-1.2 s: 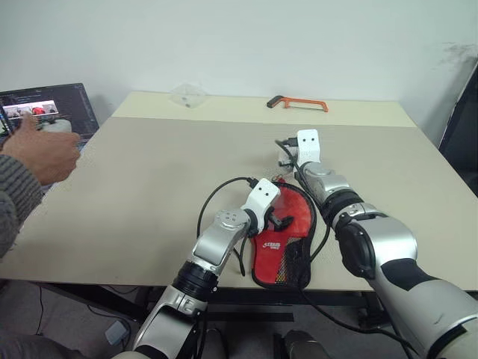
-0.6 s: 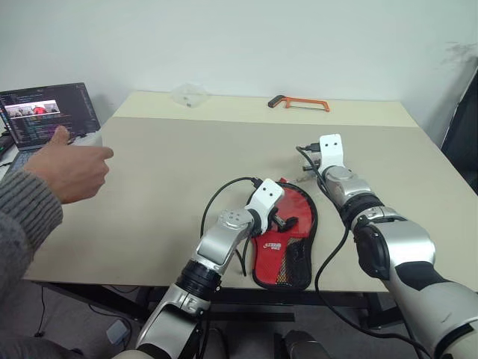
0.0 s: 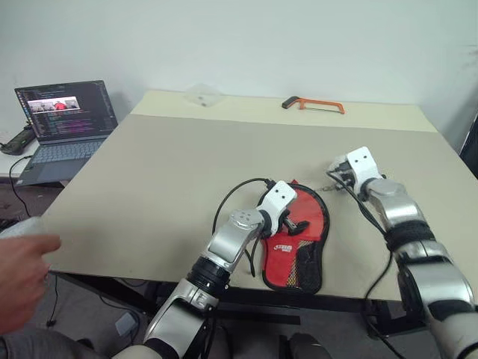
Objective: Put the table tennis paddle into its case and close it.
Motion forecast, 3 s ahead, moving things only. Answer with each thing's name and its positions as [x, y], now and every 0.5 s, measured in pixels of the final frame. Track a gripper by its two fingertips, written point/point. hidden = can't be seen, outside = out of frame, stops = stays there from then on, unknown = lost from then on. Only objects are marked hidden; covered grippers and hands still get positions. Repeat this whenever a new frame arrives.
white plush zipper charm: [343, 171] [344, 220] [337, 272] [323, 325] [319, 336] [345, 266] [359, 287]
left gripper: [307, 221]/[308, 224] [313, 222]/[315, 225] [316, 222]/[318, 225] [316, 223]/[318, 225] [312, 223]/[315, 225] [283, 215]/[286, 223] [224, 193]/[230, 222]
right gripper: [345, 171]/[339, 174] [351, 220]/[347, 227] [349, 273]/[346, 281] [338, 326]/[334, 330] [334, 338]/[329, 341] [357, 255]/[350, 272] [364, 245]/[362, 275]

